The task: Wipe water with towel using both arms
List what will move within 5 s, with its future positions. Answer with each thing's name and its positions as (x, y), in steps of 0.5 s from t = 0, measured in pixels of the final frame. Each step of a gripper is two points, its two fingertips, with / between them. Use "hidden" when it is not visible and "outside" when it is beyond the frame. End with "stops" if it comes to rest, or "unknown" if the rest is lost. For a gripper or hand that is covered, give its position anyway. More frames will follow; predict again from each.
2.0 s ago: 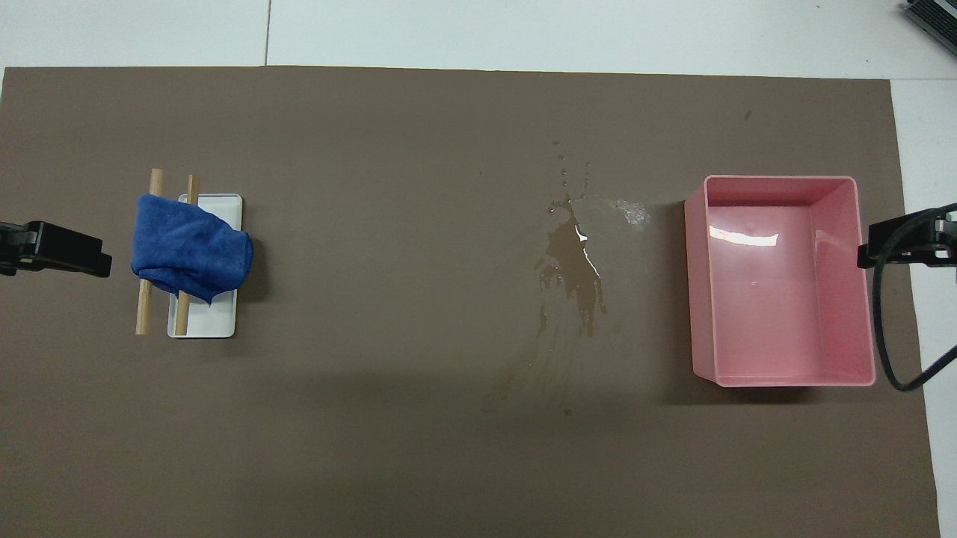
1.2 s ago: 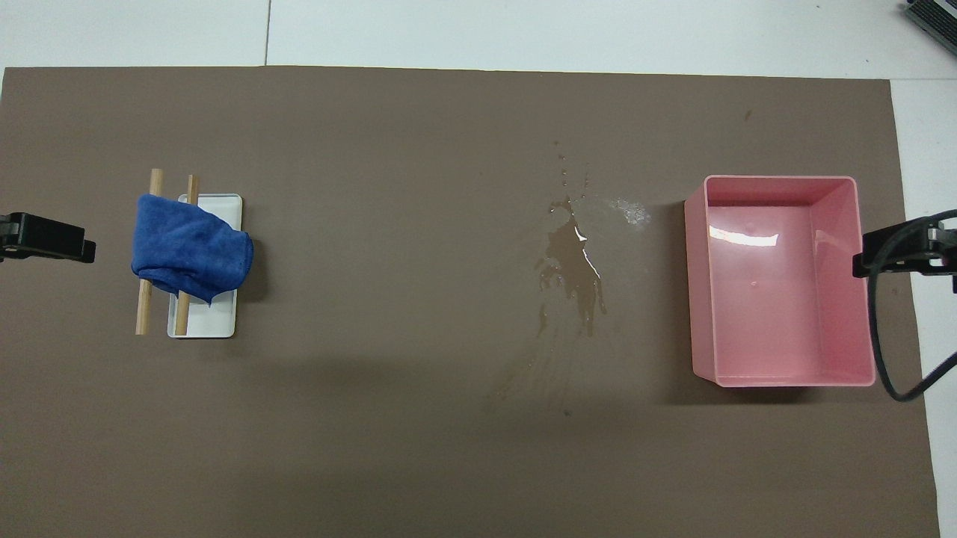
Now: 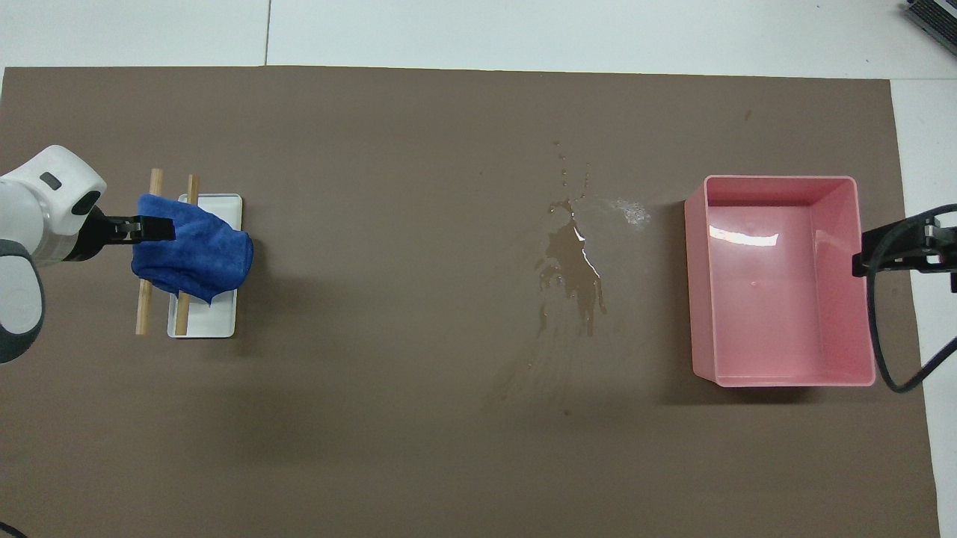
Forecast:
robot's left gripper: (173, 232)/(114, 237) (179, 229)/(129, 233) (173, 230)/(141, 232) (164, 231)/(147, 232) (164, 231)/(147, 233) (164, 231)/(147, 233) (163, 231)/(147, 233) (163, 230)/(145, 232) (153, 220)/(136, 222) (153, 218)/(132, 220) (170, 222)/(125, 225)

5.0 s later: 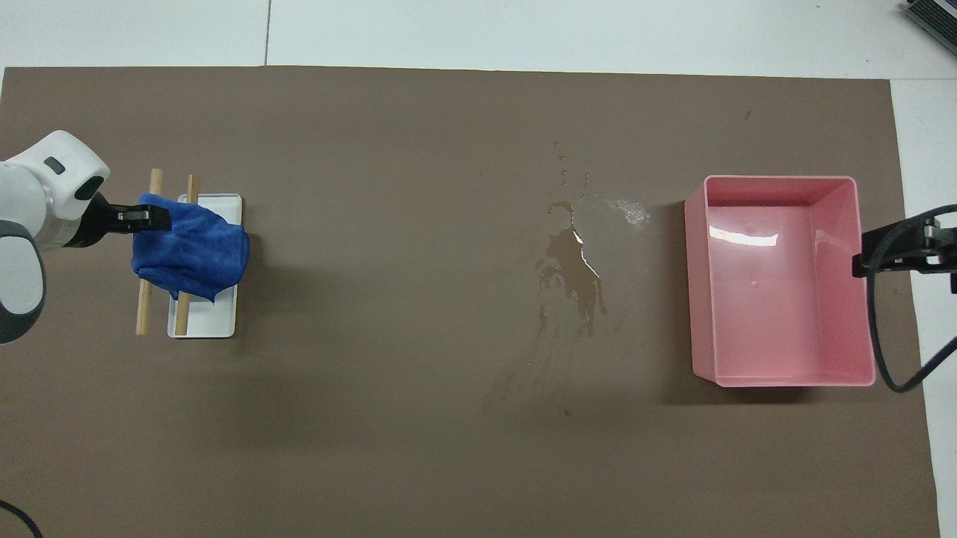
blue towel: (188, 247) (188, 247) (174, 242) (221, 242) (356, 241) (445, 218) (471, 226) (486, 294) (494, 303) (495, 283) (490, 287)
robot's left gripper: (169, 223)/(127, 226) (149, 223)/(143, 223) (144, 217)/(140, 218) (182, 205)/(180, 211) (298, 205)/(297, 212) (386, 191)/(387, 198) (410, 192)/(412, 200) (438, 260)/(438, 267) (453, 273)/(453, 280) (462, 248)/(462, 256) (470, 255)/(470, 263)
robot's right gripper: (953, 283)/(860, 268) (953, 283)/(860, 268) (953, 283)/(860, 268) (948, 283)/(856, 268) (853, 280)/(772, 274) (665, 259)/(587, 289) (575, 264)/(514, 319) (555, 254)/(520, 327) (544, 245)/(517, 323) (513, 256)/(494, 338) (485, 259)/(472, 304)

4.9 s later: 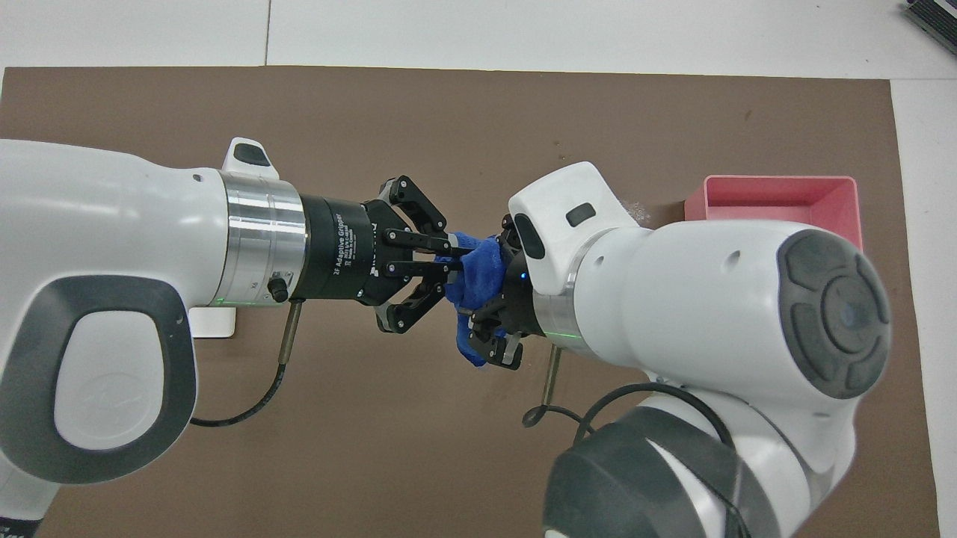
blue towel: (489, 288) (492, 281) (499, 279) (573, 321) (601, 319) (598, 314) (592, 311) (587, 307) (576, 278) (564, 248) (553, 221)
robot's left gripper: (470, 255)/(470, 263) (468, 249)/(468, 263) (422, 210)/(420, 284) (278, 145)/(281, 228) (176, 139)/(152, 207) (117, 157)/(61, 197) (134, 193)/(56, 203) (113, 257)/(27, 256) (114, 264)/(28, 263) (114, 266)/(28, 265) (97, 267)/(11, 269)
robot's right gripper: (487, 254)/(470, 313) (492, 262)/(485, 283) (513, 270)/(506, 286) (579, 317)/(571, 330) (612, 306)/(602, 315) (605, 306)/(595, 314) (595, 301)/(586, 308) (590, 293)/(581, 300) (581, 267)/(571, 273) (568, 233)/(558, 239) (554, 200)/(544, 206)

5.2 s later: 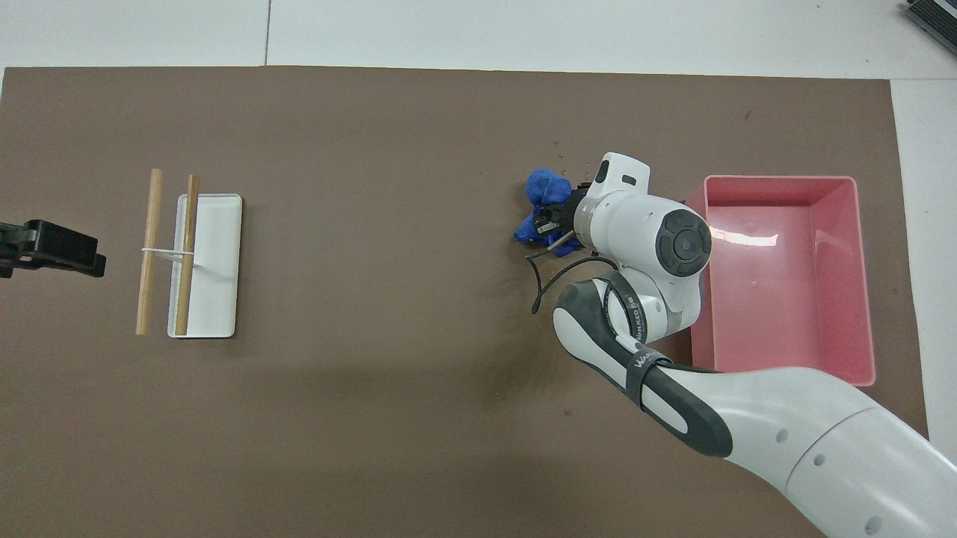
blue towel: (549, 211) (546, 180) (622, 197) (746, 234) (774, 253) (759, 274) (752, 266) stops
robot's right gripper: (551, 194)/(541, 200) (549, 167)/(539, 173) (617, 182)/(605, 188) (747, 221)/(733, 226) (777, 256)/(765, 259) (766, 266)/(750, 268) (795, 258)/(743, 265) (822, 256)/(762, 258) (858, 265)/(780, 254) (882, 249)/(796, 231) (900, 270)/(809, 254)

